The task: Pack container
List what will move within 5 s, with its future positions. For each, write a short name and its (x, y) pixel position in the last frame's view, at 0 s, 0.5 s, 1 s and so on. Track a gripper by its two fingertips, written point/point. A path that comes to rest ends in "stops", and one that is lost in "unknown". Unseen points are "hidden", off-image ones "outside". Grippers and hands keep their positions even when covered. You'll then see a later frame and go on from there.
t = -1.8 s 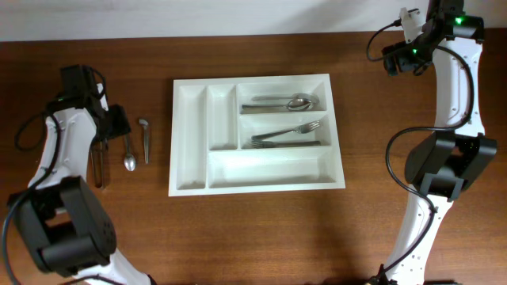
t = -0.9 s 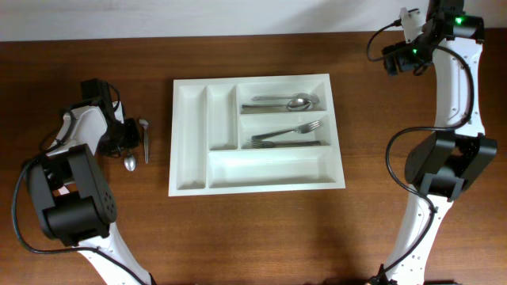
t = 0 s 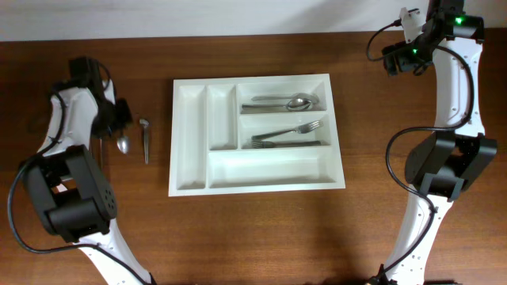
small metal teaspoon: (122, 134) (157, 92) (206, 90) (224, 123) (227, 131) stops
small metal teaspoon: (146, 139) (146, 139) hidden hidden (146, 139) (146, 139) (146, 139) (146, 138) (150, 128) (175, 97) (214, 103)
robot's left gripper: (121, 126)/(123, 125) (159, 84)/(161, 83) (211, 83)/(213, 83) (212, 92)/(229, 91) (153, 99)/(173, 94) (142, 114)/(164, 110) (138, 132)/(159, 127) (146, 131)/(149, 130) (143, 119)/(143, 119) (187, 83)/(187, 83) (214, 87)/(214, 87)

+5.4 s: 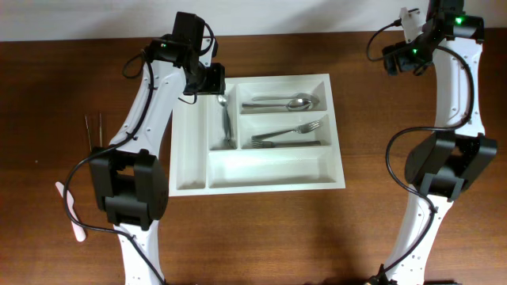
metal tongs: (96, 152) (96, 152) (96, 152) (96, 152) (105, 149) (139, 132) (188, 105) (197, 120) stops
robot's left gripper: (205, 87)/(224, 86) (139, 110)/(159, 107) (99, 126)/(119, 121) (100, 151)/(116, 146) (110, 153)/(110, 153) (137, 96)/(137, 96) (194, 100)/(194, 100) (181, 106)/(197, 104) (104, 107)/(123, 101) (167, 66)/(167, 66) (188, 94)/(188, 94)

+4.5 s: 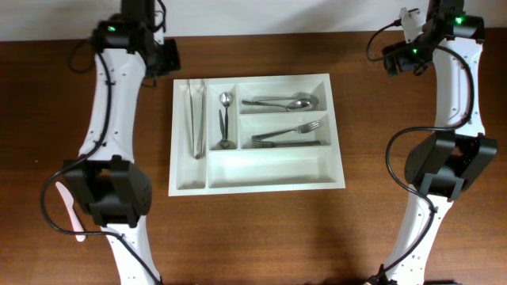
metal tongs: (197, 120) (197, 120) (198, 120) (199, 121) (200, 122) (200, 122) (199, 127) (198, 132) stops
robot's left gripper: (167, 66)/(167, 66) (188, 94)/(188, 94) (196, 116)/(196, 116) (205, 137)/(205, 137) (206, 149)/(206, 149) (203, 147)/(203, 147) (202, 159)/(202, 159) (201, 166)/(201, 166) (200, 131)/(202, 131) (103, 137)/(108, 136) (46, 138)/(58, 133)

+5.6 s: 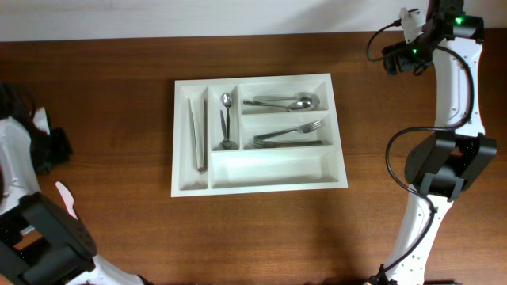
pale pink plastic knife: (71, 211) (71, 211) (71, 211) (72, 208) (74, 201) (93, 140) (197, 97) (255, 131) (265, 153) (265, 173) (264, 175)
robot's left gripper: (57, 168)/(67, 163) (69, 203)/(82, 195) (67, 226)/(86, 212) (75, 221)/(78, 219) (78, 211)/(81, 209) (95, 147)/(98, 146) (196, 94)/(199, 96) (251, 137)/(252, 140) (255, 153)/(256, 156) (252, 159)/(254, 173) (177, 74)/(211, 93)

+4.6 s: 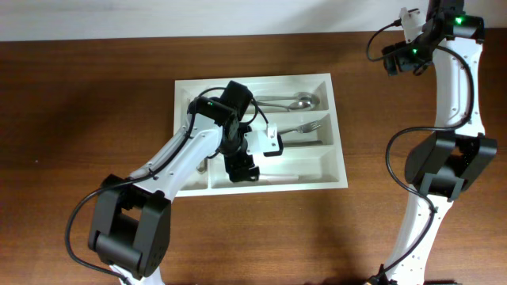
robot's left gripper: (251, 150)/(257, 179) (128, 71)/(169, 80) (81, 84)/(124, 80) stops
robot's right gripper: (385, 65)/(421, 55) (385, 65)/(421, 55) (385, 65)/(421, 55) (385, 65)/(421, 55) (385, 65)/(421, 55) (385, 65)/(421, 55) (386, 65)/(421, 54) (457, 7)/outside (466, 127)/outside (384, 156)/(427, 159) (368, 169)/(404, 174)

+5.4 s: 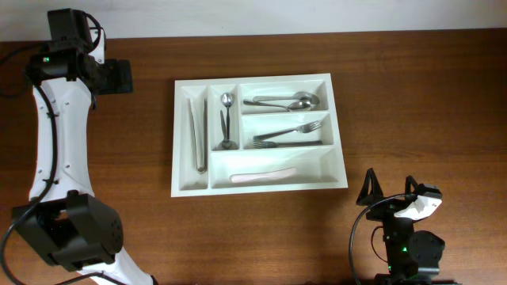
robot's left gripper: (81, 84)/(124, 80) (81, 84)/(124, 80) (81, 84)/(124, 80) (38, 65)/(95, 59) outside/(40, 174) (78, 167)/(136, 165) (118, 180)/(163, 178) (126, 183)/(168, 182) (132, 181)/(174, 181) stops

